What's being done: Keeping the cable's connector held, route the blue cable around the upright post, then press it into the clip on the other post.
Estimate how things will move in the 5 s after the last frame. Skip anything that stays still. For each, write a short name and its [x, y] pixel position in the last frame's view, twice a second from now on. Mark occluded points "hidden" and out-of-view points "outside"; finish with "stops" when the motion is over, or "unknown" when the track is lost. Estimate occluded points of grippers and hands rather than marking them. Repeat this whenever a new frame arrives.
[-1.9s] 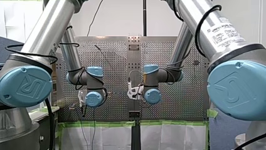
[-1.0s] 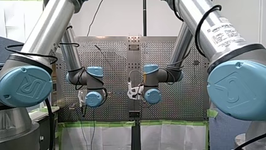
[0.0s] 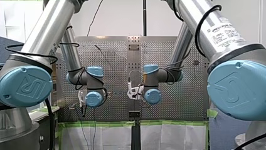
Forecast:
blue cable with connector: [94, 114] [94, 114] [94, 114] [94, 114] [94, 115] [93, 116] [91, 117] [91, 117] [93, 114] [94, 106] [94, 98]
robot's left gripper: [104, 91] [104, 91] [104, 91] [104, 91] [105, 91] [105, 91] [103, 96] [102, 99] [103, 94] [102, 80] [101, 64]
robot's right gripper: [143, 88] [143, 88] [143, 88] [143, 88] [143, 88] [143, 88] [141, 93] [142, 101] [140, 92] [136, 74] [136, 54]

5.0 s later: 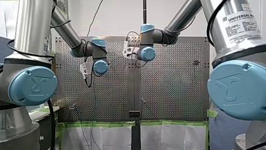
blue cable with connector: [94, 98] [94, 88] [86, 83] [79, 80] [76, 81] [75, 83] [78, 84] [81, 86] [85, 89] [89, 93] [94, 96]
robot's left gripper: [101, 64] [99, 45] [95, 29] [92, 26] [89, 37] [84, 40] [90, 44] [95, 52] [95, 52] [96, 57] [97, 60]
robot's right gripper: [136, 54] [135, 44] [133, 35] [132, 27] [130, 30] [129, 37] [127, 44] [127, 52] [125, 61] [124, 75] [125, 84]

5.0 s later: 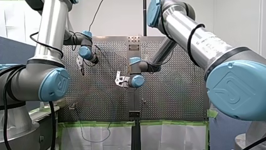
blue cable with connector: [94, 96] [96, 98] [96, 99] [96, 100] [96, 101] [96, 101] [96, 100] [96, 99] [96, 99] [95, 98] [96, 96]
robot's left gripper: [97, 60] [96, 60] [97, 60] [102, 62] [101, 71] [104, 69] [105, 68] [106, 60] [105, 60] [101, 61] [102, 52]
robot's right gripper: [125, 84] [127, 99] [129, 109] [129, 108] [129, 104] [130, 104] [131, 104] [130, 104] [133, 104] stops

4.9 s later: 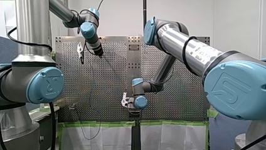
blue cable with connector: [96, 96] [95, 96] [94, 96] [95, 103] [102, 118] [110, 130] [118, 127] [122, 123] [122, 118] [121, 116] [118, 112]
robot's left gripper: [102, 53] [99, 52] [93, 49] [90, 48] [93, 51] [101, 57] [102, 58] [99, 58] [95, 46] [91, 43] [92, 42]
robot's right gripper: [134, 104] [137, 105] [140, 108] [142, 111] [142, 112] [145, 115] [139, 106] [137, 92] [136, 80] [135, 80] [132, 71]

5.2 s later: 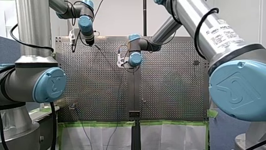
blue cable with connector: [117, 110] [115, 106] [112, 103] [115, 101] [115, 99] [113, 98] [114, 98] [114, 98] [114, 98] [112, 97] [110, 97]
robot's left gripper: [92, 42] [92, 42] [92, 43] [94, 43] [94, 43] [98, 44] [97, 44] [104, 43] [112, 43] [116, 46] [113, 44]
robot's right gripper: [132, 64] [129, 56] [126, 51] [125, 44] [123, 37] [122, 34] stops

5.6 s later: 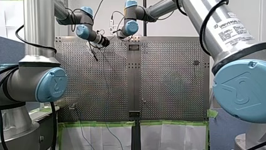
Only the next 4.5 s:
blue cable with connector: [108, 97] [98, 92] [88, 87] [81, 84] [81, 86] [85, 90] [90, 93] [92, 97] [93, 98] [94, 99]
robot's left gripper: [109, 42] [100, 35] [94, 34] [88, 41] [90, 47] [91, 51] [93, 56] [94, 60] stops
robot's right gripper: [122, 34] [119, 33] [116, 35] [117, 37] [118, 44] [122, 53] [126, 64] [128, 73] [132, 80] [134, 89]

